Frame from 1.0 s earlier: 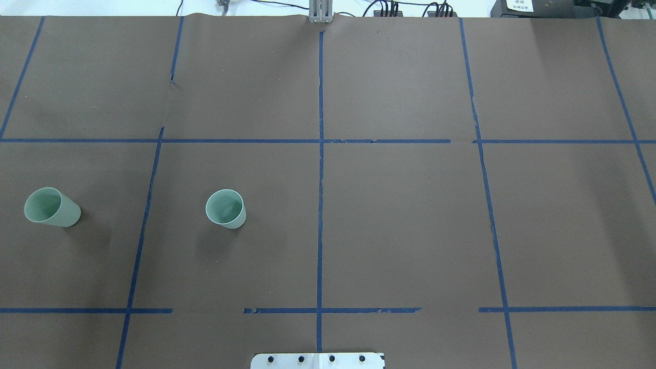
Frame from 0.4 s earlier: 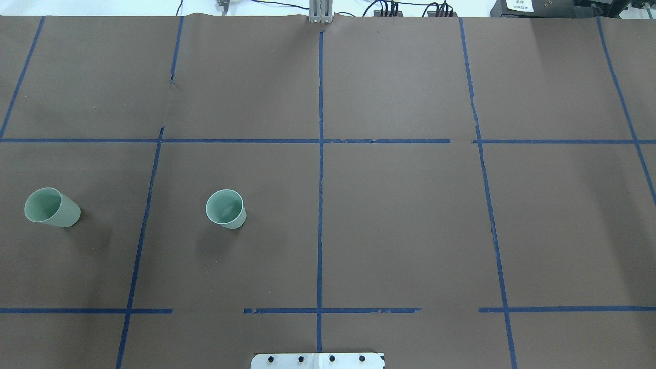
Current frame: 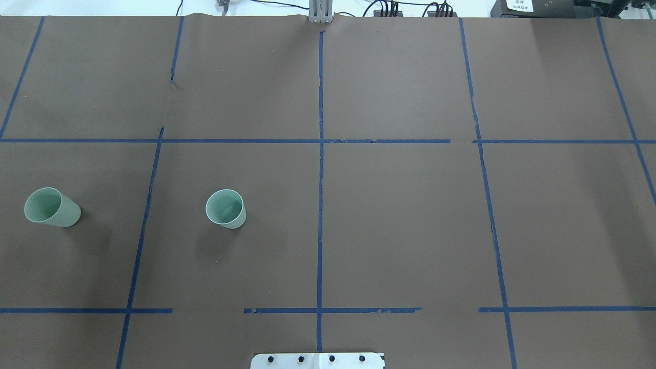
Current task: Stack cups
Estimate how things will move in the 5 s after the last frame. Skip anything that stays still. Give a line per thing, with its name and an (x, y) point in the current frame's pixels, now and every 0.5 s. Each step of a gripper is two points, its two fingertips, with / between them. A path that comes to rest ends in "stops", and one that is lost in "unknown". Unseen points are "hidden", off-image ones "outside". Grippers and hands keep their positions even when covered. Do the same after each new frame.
light green cup: (52, 208) (52, 208) (52, 208) (52, 208) (55, 202) (59, 192) (67, 178) (135, 143) (202, 172) (210, 179) (213, 186)
black robot gripper: outside outside (21, 168)/(13, 169) (38, 187)/(27, 188) (43, 191)/(33, 193) (44, 186)/(35, 189) (48, 176)/(41, 180) (115, 144)/(109, 148) (186, 175)/(180, 179) (194, 182)/(188, 187) (198, 189)/(192, 193)

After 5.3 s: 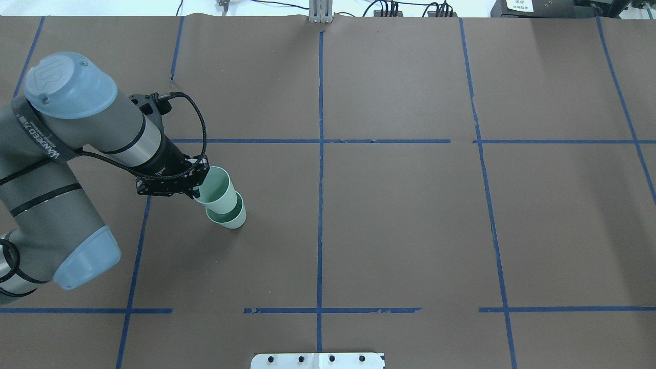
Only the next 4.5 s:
light green cup: (215, 190) (217, 193) (221, 199) (224, 206) stops
black robot gripper: (201, 193)/(195, 197) (203, 195)/(197, 199) (188, 183)/(162, 189) (170, 169)/(122, 177) (93, 156)/(43, 154) outside outside outside outside outside

